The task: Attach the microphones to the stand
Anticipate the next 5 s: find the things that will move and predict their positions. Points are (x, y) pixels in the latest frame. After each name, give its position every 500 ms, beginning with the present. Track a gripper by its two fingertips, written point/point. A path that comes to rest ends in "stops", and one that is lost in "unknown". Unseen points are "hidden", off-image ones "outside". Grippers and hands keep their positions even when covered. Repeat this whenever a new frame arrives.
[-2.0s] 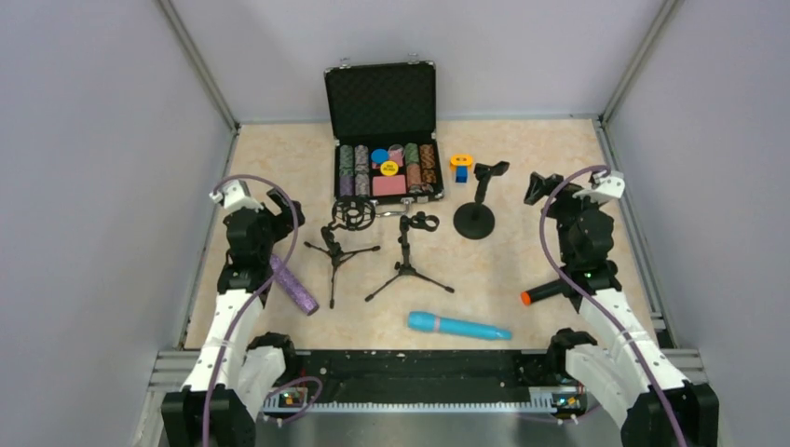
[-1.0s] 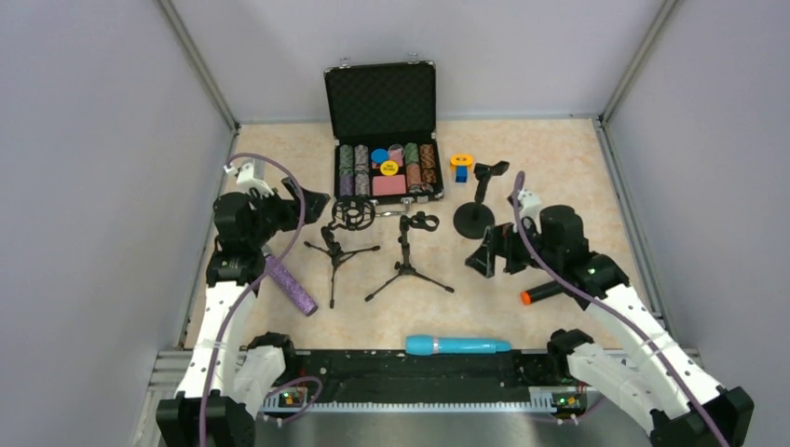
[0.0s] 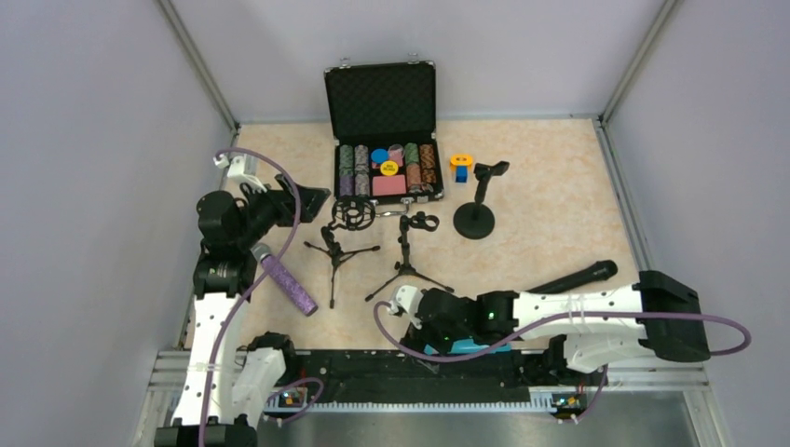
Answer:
blue microphone: (457, 346) (457, 346) (455, 345) (419, 304) (404, 246) (406, 200) (401, 185) (398, 180) (403, 182) (406, 183) (409, 187)
robot's left gripper: (301, 192)/(327, 189) (302, 191)/(327, 189) (302, 191)/(327, 189) (306, 200)/(330, 196) (337, 202)/(355, 209) (390, 210)/(398, 231) (412, 221)/(415, 228) (403, 209)/(409, 216) (408, 215)/(413, 223) stops
robot's right gripper: (415, 360)/(428, 326) (418, 360)/(426, 331) (416, 349)/(420, 332) (378, 300)/(384, 283) (373, 214)/(382, 202) (396, 153)/(403, 149) (397, 146)/(403, 144) (407, 161)/(423, 153) (407, 181)/(410, 165) (396, 188)/(396, 176) (390, 183)/(389, 179)

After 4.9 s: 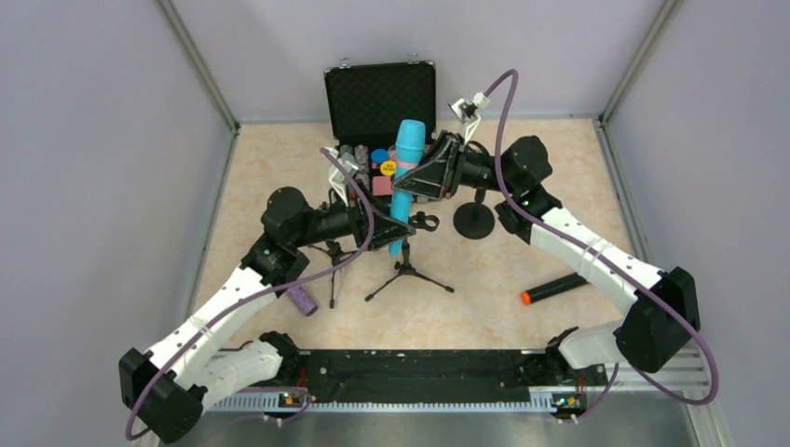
blue microphone: (405, 184) (424, 200) (462, 227) (455, 231) (447, 232) (448, 231) (448, 234) (447, 234) (440, 212) (443, 205) (463, 192)
robot's left gripper: (412, 220)/(415, 227) (395, 221)/(407, 239) (373, 234)/(396, 239) (370, 238)/(397, 239) (371, 222)/(395, 233) (371, 224)/(392, 236) (369, 225)/(390, 237) (369, 225)/(390, 237) (370, 226)/(391, 236) (372, 212)/(395, 224) (384, 212)/(405, 233)
robot's right gripper: (390, 183)/(390, 179) (411, 196)/(414, 191) (449, 223)/(455, 219) (440, 229)/(445, 224) (433, 230)/(437, 223) (434, 229)/(438, 222) (434, 232)/(438, 225) (435, 234)/(438, 227) (424, 209)/(429, 202) (428, 205)/(432, 197) (447, 190)/(453, 181)

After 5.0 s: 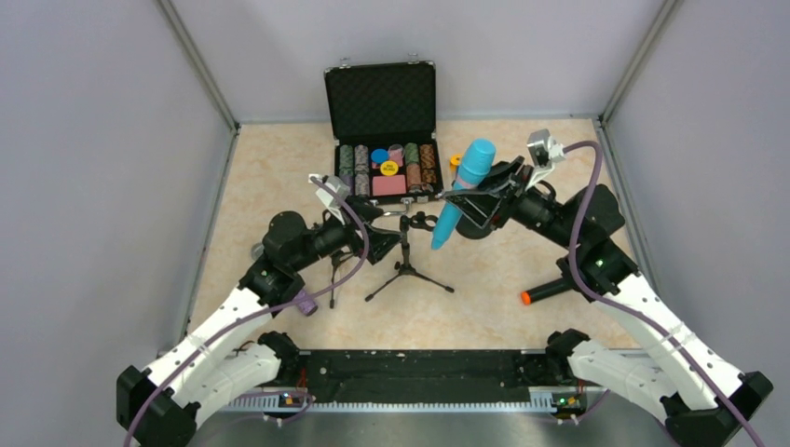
robot's left gripper: (383, 211)/(405, 232) (404, 207)/(417, 235) (421, 210)/(427, 222) (416, 213)/(422, 226) (415, 232)/(421, 244) (408, 233)/(420, 253) (399, 231)/(414, 256) (400, 233)/(411, 254) (410, 230)/(418, 250) (417, 236)/(421, 249) (426, 241)/(430, 254)

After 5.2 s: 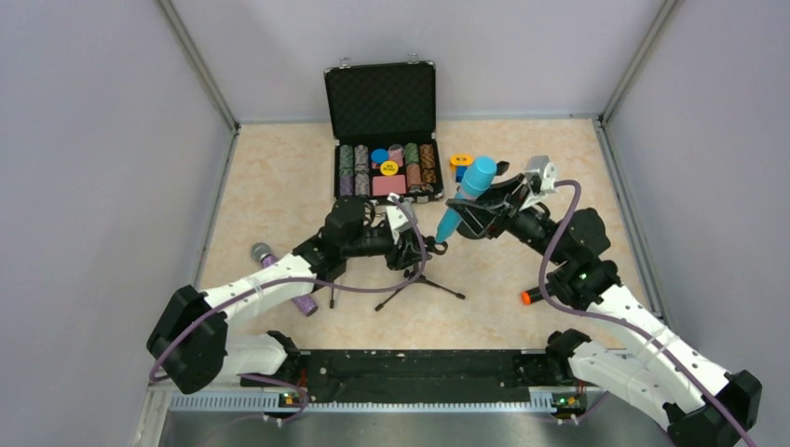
blue microphone: (467, 198) (464, 207) (463, 210) (460, 211) (458, 213) (457, 214) stops
robot's right gripper: (450, 197)/(457, 187) (449, 207)/(455, 198) (448, 208)/(455, 199) (443, 210)/(450, 201) (442, 212)/(449, 204) (441, 214)/(449, 205) (442, 214)/(450, 206) (444, 214)/(452, 207) (443, 215)/(452, 209) (449, 223)/(462, 214) (444, 254)/(473, 235)

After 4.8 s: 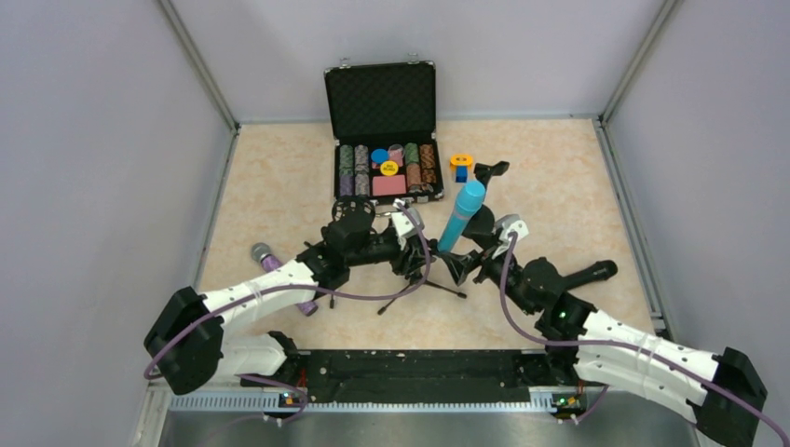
blue microphone: (462, 217) (460, 220) (459, 221) (459, 221) (460, 223) (461, 224) (456, 204) (456, 183) (461, 176) (462, 171) (452, 158)
black tripod microphone stand with ring clip: (422, 274) (422, 275) (422, 275) (422, 275) (422, 275) (422, 274) (425, 266) (435, 264) (442, 265) (442, 262) (439, 254)
robot's left gripper: (431, 245)/(436, 258) (423, 227)/(437, 259) (420, 226)/(431, 263) (427, 241)/(432, 277) (430, 246)/(433, 265) (431, 247)/(433, 263) (429, 234)/(433, 249) (434, 226)/(440, 240) (444, 227)/(451, 240) (444, 222)/(452, 233) (436, 211)/(448, 219)
robot's right gripper: (442, 251)/(469, 234) (445, 260)/(474, 241) (446, 281)/(467, 263) (440, 293)/(458, 274) (440, 292)/(458, 273) (441, 292)/(459, 271) (440, 288)/(458, 264) (432, 279)/(451, 255) (422, 276)/(437, 254) (425, 265)/(429, 261) (424, 258)/(429, 253)

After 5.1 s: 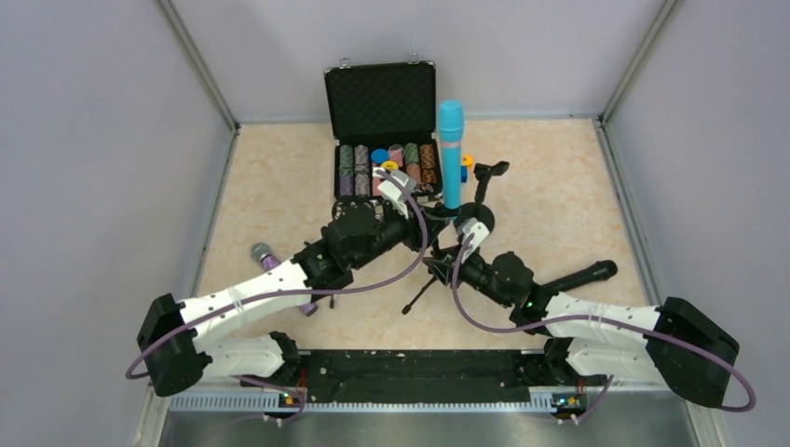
blue microphone: (451, 156) (444, 148) (463, 172) (462, 195) (453, 173) (443, 153) (436, 147) (432, 143) (453, 153) (476, 163) (485, 162)
black tripod microphone stand with ring clip: (438, 253) (435, 249) (438, 263) (439, 280) (439, 266) (436, 255) (433, 253) (432, 252) (427, 254) stops
robot's left gripper: (435, 209)/(447, 217) (428, 202)/(442, 208) (441, 222)/(450, 235) (439, 239)/(443, 256) (435, 220)/(445, 232) (416, 196)/(429, 205) (412, 193)/(426, 202) (413, 195)/(425, 206) (422, 197)/(432, 212) (434, 203)/(443, 217) (437, 197)/(448, 210)
robot's right gripper: (425, 257)/(429, 252) (425, 253)/(430, 249) (421, 266)/(425, 261) (418, 280)/(420, 273) (425, 269)/(429, 264) (424, 266)/(429, 261) (423, 264)/(428, 259) (421, 262)/(425, 257) (418, 268)/(441, 247) (432, 274)/(453, 250) (433, 280)/(454, 257)

